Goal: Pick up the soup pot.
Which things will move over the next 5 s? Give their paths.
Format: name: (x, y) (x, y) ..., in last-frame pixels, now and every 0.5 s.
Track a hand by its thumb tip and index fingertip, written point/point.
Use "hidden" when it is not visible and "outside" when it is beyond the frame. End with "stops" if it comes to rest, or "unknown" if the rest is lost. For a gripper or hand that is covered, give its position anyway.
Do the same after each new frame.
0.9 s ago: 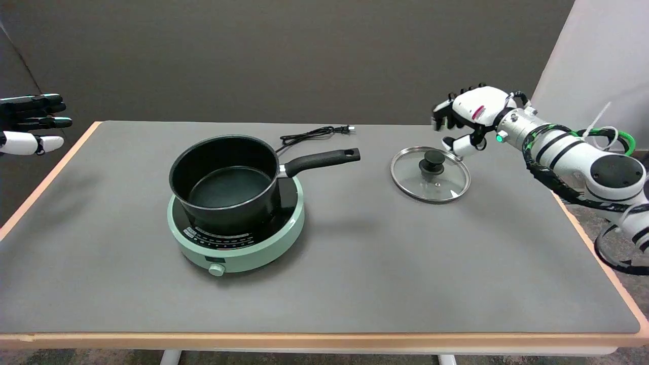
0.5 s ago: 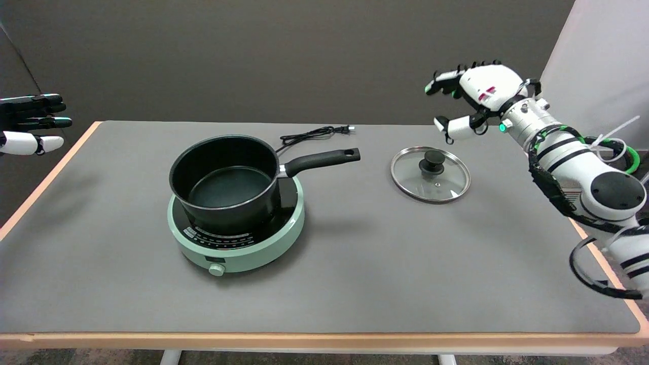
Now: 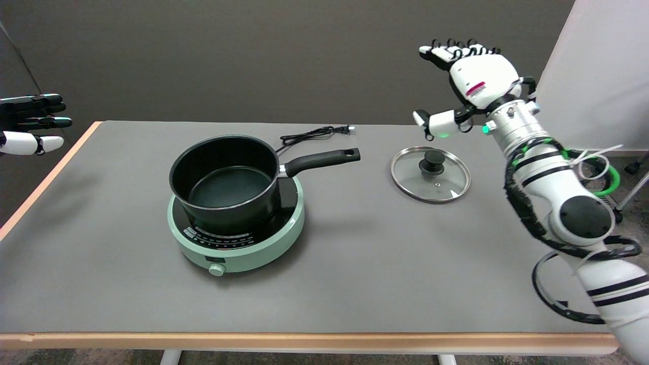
right robot hand: (416, 114)/(422, 50) (387, 121)/(391, 44) (366, 156)/(361, 47) (360, 226)/(331, 64) (334, 227)/(298, 78) (319, 221)/(280, 84) (320, 211)/(287, 85) (314, 208)/(284, 92) (306, 216)/(282, 105) (303, 210)/(284, 109) (308, 205)/(293, 117)

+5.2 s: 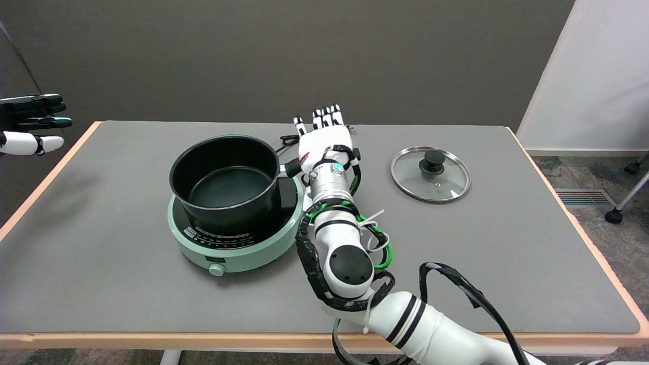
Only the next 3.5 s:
black soup pot: (231, 184) (231, 184) (231, 183) (231, 181) (237, 176) (246, 173) (272, 166) (293, 160)
right robot hand: (309, 203)/(297, 120) (312, 190)/(306, 148) (312, 184)/(309, 160) (312, 180)/(309, 160) (311, 179)/(313, 157) (319, 178)/(321, 154) (344, 170)/(346, 146) (364, 163)/(366, 139)

